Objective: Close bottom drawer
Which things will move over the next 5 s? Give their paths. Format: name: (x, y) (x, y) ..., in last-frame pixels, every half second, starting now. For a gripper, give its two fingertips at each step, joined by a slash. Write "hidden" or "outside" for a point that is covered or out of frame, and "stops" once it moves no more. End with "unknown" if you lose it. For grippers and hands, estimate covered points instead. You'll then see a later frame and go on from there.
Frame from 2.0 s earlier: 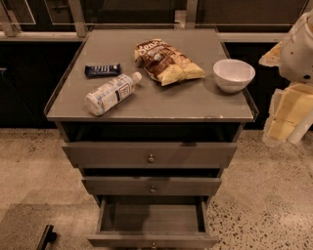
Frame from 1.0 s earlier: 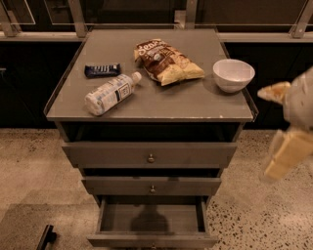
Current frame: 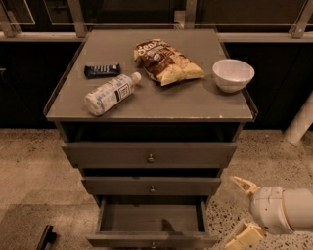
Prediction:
robot gripper with yellow fingers: (231, 178)/(224, 248) (223, 188)/(217, 235) (219, 199)/(217, 218) (218, 205)/(218, 209) (219, 206)/(219, 209) (218, 213)/(218, 217) (218, 219)/(219, 223) (216, 227)/(216, 230) (211, 237)/(211, 240) (203, 240)/(204, 244) (201, 244)/(201, 247)

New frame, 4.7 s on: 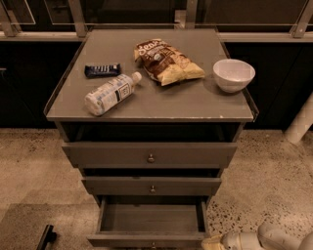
gray bottom drawer: (153, 223) (153, 223) (153, 223) (153, 222) (153, 220) (153, 216) (153, 214) (153, 213) (153, 210) (153, 208) (154, 205)
robot gripper with yellow fingers: (202, 242)/(202, 245) (200, 245)/(201, 248) (201, 248)/(201, 248) (201, 246)/(202, 248) (202, 244)/(202, 247) (202, 234)/(202, 238) (200, 231)/(201, 234) (198, 229)/(199, 232) (195, 225)/(196, 228) (194, 223)/(195, 226) (193, 219)/(193, 222)

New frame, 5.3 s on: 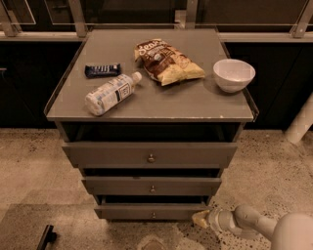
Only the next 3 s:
robot gripper with yellow fingers: (192, 216)/(192, 219) (187, 209)/(188, 212) (185, 206)/(185, 208) (189, 207)/(190, 210) (198, 213)/(199, 216) (204, 218)/(204, 221) (204, 219)/(205, 222)

